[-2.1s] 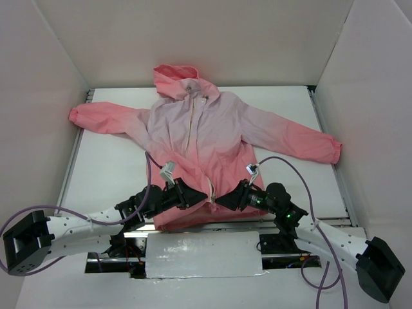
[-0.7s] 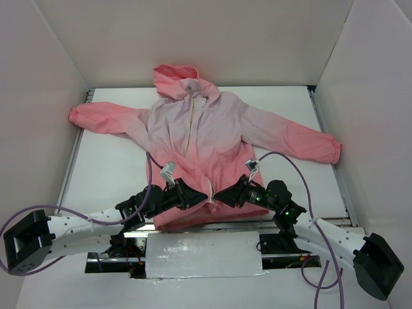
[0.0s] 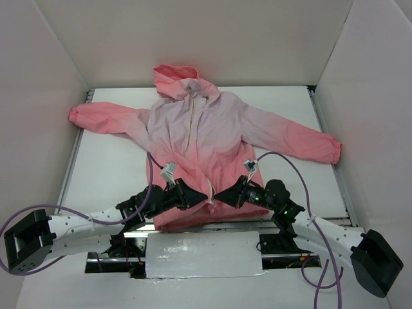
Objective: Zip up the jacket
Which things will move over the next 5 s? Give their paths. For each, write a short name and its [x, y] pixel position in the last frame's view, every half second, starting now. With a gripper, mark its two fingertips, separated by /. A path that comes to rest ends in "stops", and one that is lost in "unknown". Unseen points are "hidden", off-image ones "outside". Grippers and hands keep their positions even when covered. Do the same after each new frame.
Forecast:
robot's left gripper: [205, 195]/[206, 195] [208, 193]/[210, 193] [205, 195]/[206, 195] [206, 207]/[206, 207] [202, 195]/[205, 195] [206, 200]/[212, 196] [210, 198]/[215, 194] [213, 193]/[214, 192] [210, 194]/[211, 194] [199, 199]/[200, 199] [192, 201]/[193, 201]
robot's right gripper: [214, 195]/[214, 195] [213, 191]/[213, 191] [210, 184]/[210, 184] [205, 174]/[205, 174] [212, 182]/[212, 182] [214, 183]/[214, 183] [215, 185]/[215, 185] [215, 186]/[215, 186] [213, 186]/[213, 186] [205, 182]/[205, 182] [197, 166]/[197, 166]

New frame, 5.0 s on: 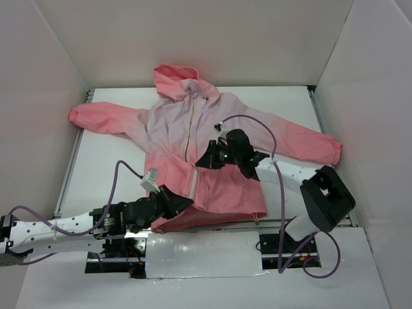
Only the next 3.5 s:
pink and lilac hooded jacket: [202, 145] [202, 145] [205, 145] [215, 144] [222, 143] [223, 144] stops
robot's left gripper: [192, 201]/[192, 201] [192, 203]/[193, 203] [198, 207]/[199, 207] [201, 211]/[202, 211] [175, 212]/[176, 212] [165, 216]/[176, 208] [149, 173]/[171, 162] [104, 122]/[130, 108]
robot's right gripper: [197, 163]/[197, 163] [196, 139]/[196, 139] [207, 108]/[207, 108] [235, 79]/[235, 79] [258, 58]/[258, 58] [259, 57]/[262, 61] [280, 19]/[293, 31] [290, 130]/[313, 135]

